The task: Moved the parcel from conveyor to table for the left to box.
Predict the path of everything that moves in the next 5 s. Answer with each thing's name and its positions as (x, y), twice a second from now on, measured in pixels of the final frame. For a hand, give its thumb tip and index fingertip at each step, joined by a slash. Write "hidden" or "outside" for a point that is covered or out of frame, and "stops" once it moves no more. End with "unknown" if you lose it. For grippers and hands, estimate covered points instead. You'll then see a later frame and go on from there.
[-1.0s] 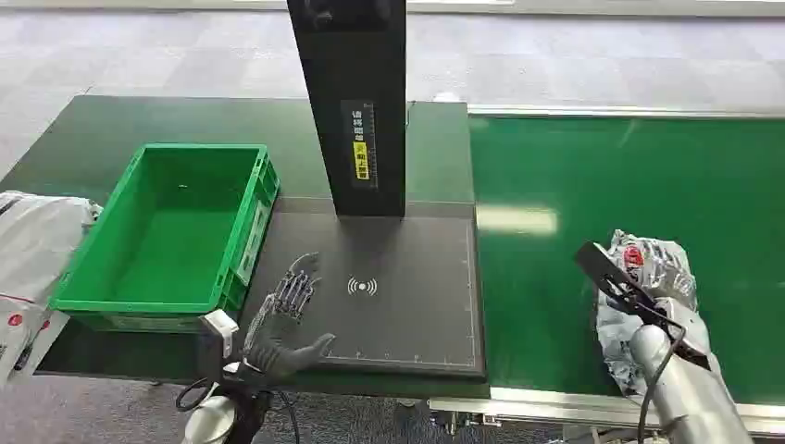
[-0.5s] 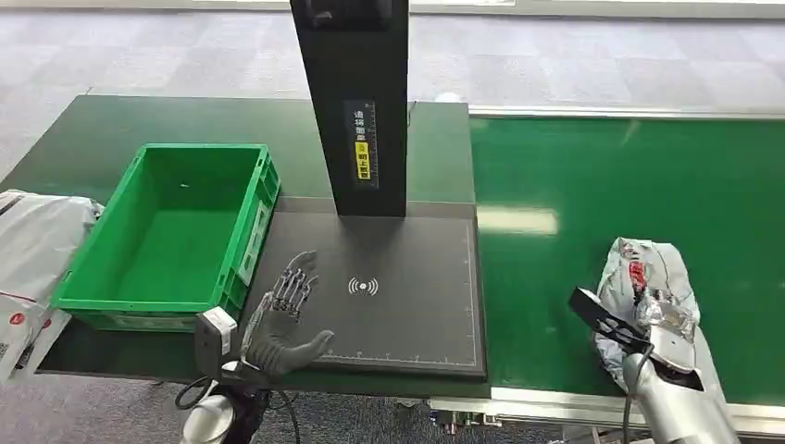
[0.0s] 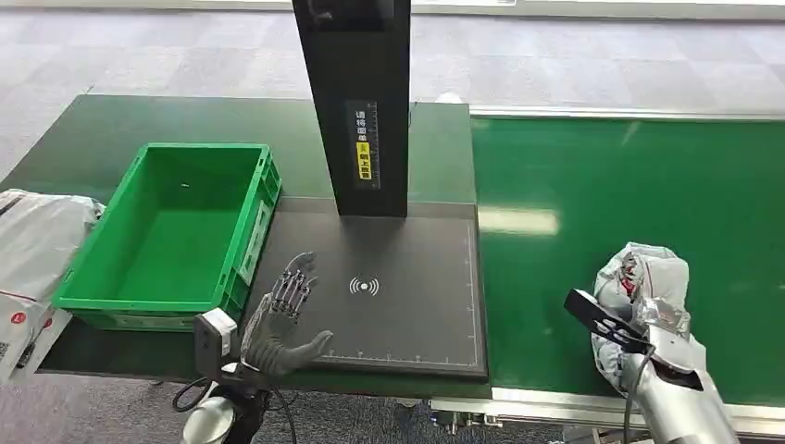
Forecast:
white plastic parcel with red print: (643, 316) (665, 282) (507, 252) (415, 261) (384, 278) (383, 270) (384, 270) (386, 271) (386, 267) (375, 261) (315, 217)
left robot hand: (330, 334)/(312, 254) (329, 341)/(309, 258) (312, 319)/(286, 238) (305, 304)/(277, 227) (309, 298)/(283, 221) (316, 303)/(293, 222) (352, 301)/(352, 230) (388, 299)/(411, 239) (403, 293)/(425, 254) (404, 269)/(404, 241) (353, 225)/(344, 194)
right robot hand: (617, 324)/(640, 292) (640, 285)/(672, 255) (505, 264)/(513, 229) (411, 264)/(400, 235) (372, 281)/(358, 260) (372, 269)/(347, 217) (422, 264)/(437, 197) (472, 259)/(527, 177) (504, 264)/(573, 186) (528, 276)/(606, 201) (545, 280)/(631, 211)

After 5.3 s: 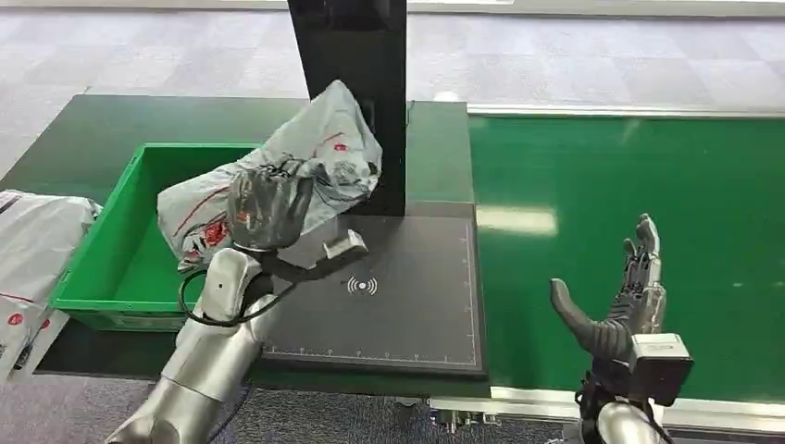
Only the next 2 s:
white plastic parcel with red print: (272, 184) (229, 210) (185, 235) (168, 245) (168, 245)
left robot hand: (314, 196)/(303, 162) (274, 189)/(240, 139) (233, 182)/(177, 117) (277, 226)/(234, 155) (356, 288)/(343, 218)
right robot hand: (554, 281)/(645, 216) (549, 277)/(638, 212) (544, 273)/(631, 208) (517, 282)/(581, 212) (483, 297)/(519, 221)

